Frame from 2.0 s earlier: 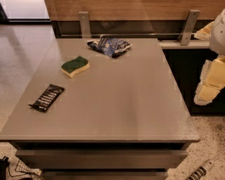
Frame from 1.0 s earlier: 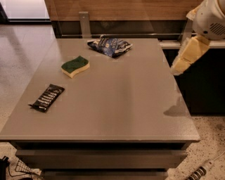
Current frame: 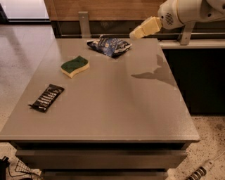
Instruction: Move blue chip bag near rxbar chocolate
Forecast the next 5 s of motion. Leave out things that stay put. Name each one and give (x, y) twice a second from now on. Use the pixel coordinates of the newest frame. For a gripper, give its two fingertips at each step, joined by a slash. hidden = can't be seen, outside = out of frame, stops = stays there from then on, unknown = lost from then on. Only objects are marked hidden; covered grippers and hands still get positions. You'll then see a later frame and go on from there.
robot gripper with yellow fingers: (132, 38)/(131, 35) (123, 36)/(123, 33) (120, 35)/(120, 32) (112, 36)/(112, 33) (104, 41)/(103, 37) (101, 48)/(102, 41) (99, 56)/(102, 45) (99, 55)/(102, 46) (101, 53)/(102, 47) (102, 51)/(102, 47) (103, 50)/(103, 47)

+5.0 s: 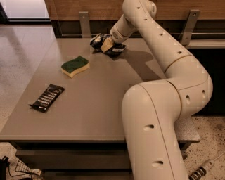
blue chip bag: (108, 45) (110, 44) (122, 39) (133, 36) (136, 40) (128, 44) (116, 48) (107, 60) (101, 68) (97, 73) (94, 75)
robot gripper with yellow fingers: (103, 50)/(103, 47) (105, 50)/(105, 47) (117, 45)/(116, 42) (127, 43)/(126, 39) (130, 47)/(128, 43) (121, 52)/(120, 45) (109, 58)/(107, 50) (102, 69)/(99, 60) (100, 78)/(94, 66) (99, 85)/(91, 71) (97, 86)/(89, 71)

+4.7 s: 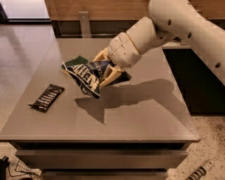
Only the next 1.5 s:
blue chip bag: (96, 75) (93, 74) (91, 73) (89, 72)
robot gripper with yellow fingers: (98, 87)/(90, 72) (96, 85)/(88, 70) (94, 84)/(85, 68) (92, 83)/(83, 67)

